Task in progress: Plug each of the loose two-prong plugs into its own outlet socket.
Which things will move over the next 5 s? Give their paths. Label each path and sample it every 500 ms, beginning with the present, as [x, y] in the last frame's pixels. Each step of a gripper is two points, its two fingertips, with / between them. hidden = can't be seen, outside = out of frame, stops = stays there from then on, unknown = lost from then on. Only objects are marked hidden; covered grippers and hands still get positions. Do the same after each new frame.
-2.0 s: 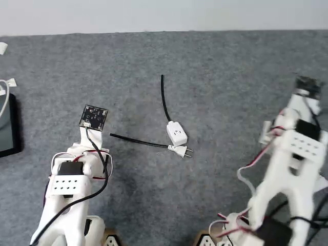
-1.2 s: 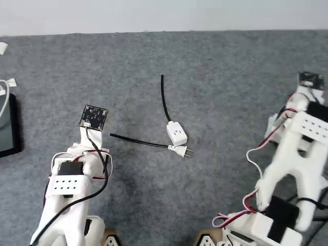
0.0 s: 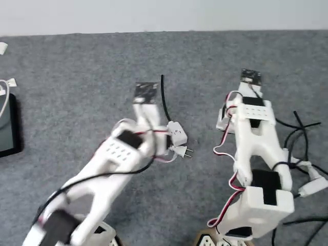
white outlet socket with black cord: [173, 123] [173, 123] [170, 125] [160, 125] [153, 124] [147, 123] [144, 122] [141, 122] [134, 122] [139, 125] [139, 125]
left gripper: [147, 133]/[161, 133] [169, 131]/[188, 126] [163, 132]/[179, 127] [153, 133]/[169, 128] [143, 131]/[157, 127] [133, 127]/[144, 126] [135, 125]/[142, 128] [138, 127]/[149, 131] [126, 126]/[139, 130] [125, 127]/[132, 128] [125, 126]/[135, 127]

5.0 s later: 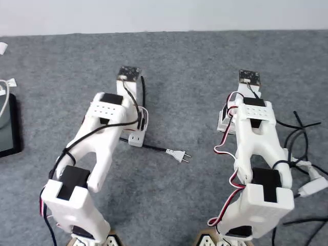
white outlet socket with black cord: [139, 125] [139, 125] [135, 125] [132, 129] [124, 147] [123, 146] [124, 146] [124, 146] [139, 141] [153, 136] [153, 136]
white two-prong plug with black cord: [160, 149] [160, 149] [160, 149] [160, 149] [160, 149] [160, 149] [160, 150] [159, 151] [189, 127] [207, 118] [207, 118]
left gripper: [125, 126]/[135, 127] [129, 132]/[152, 137] [126, 132]/[140, 134] [125, 137]/[139, 138] [116, 155]/[130, 155] [116, 154]/[131, 155] [117, 153]/[131, 154] [117, 153]/[131, 154] [132, 151]/[147, 150] [147, 143]/[162, 143] [147, 143]/[165, 146]
right gripper: [243, 126]/[231, 124] [243, 126]/[231, 124] [242, 126]/[230, 124] [202, 133]/[191, 139] [178, 146]/[168, 154] [174, 149]/[168, 159] [174, 150]/[169, 159] [174, 152]/[170, 159] [203, 137]/[197, 141] [217, 134]/[210, 136] [217, 134]/[210, 136]

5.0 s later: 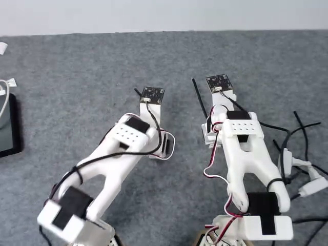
white two-prong plug with black cord: [207, 118] [208, 117] [189, 106] [155, 118] [160, 120] [165, 121] [167, 122] [164, 123] [160, 122] stops
left gripper: [147, 143]/[165, 146] [131, 147]/[145, 151] [127, 147]/[139, 151] [128, 147]/[139, 152] [119, 147]/[130, 152] [110, 148]/[121, 151] [97, 149]/[108, 151] stops
right gripper: [217, 134]/[210, 136] [216, 133]/[209, 135] [201, 123]/[194, 126] [172, 135]/[165, 140] [171, 134]/[163, 138] [169, 134]/[161, 136] [166, 132]/[158, 132] [165, 137]/[157, 139] [162, 136]/[155, 139] stops

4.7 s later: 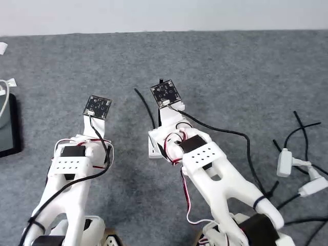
white outlet socket with black cord: [153, 136] [153, 137] [154, 139] [157, 143] [158, 143] [156, 143] [185, 132] [229, 117] hidden [299, 162] [299, 162]
white two-prong plug with black cord: [160, 120] [157, 121] [156, 124] [158, 127] [163, 130] [160, 129] [195, 116] [243, 100] hidden hidden [318, 179]
left gripper: [96, 148]/[107, 150] [96, 148]/[107, 150] [95, 148]/[106, 150] [94, 148]/[105, 150] [94, 147]/[105, 150] [92, 147]/[104, 149] [91, 147]/[102, 149] [89, 146]/[99, 148] [84, 147]/[93, 147] [85, 157]/[93, 157] [87, 168]/[93, 168]
right gripper: [162, 135]/[155, 138] [161, 136]/[153, 139] [161, 139]/[153, 142] [162, 142]/[155, 146] [164, 146]/[157, 149] [161, 146]/[153, 149] [191, 136]/[184, 137] [260, 137]/[252, 135] [308, 163]/[298, 158] [291, 157]/[281, 152] [254, 175]/[246, 174]

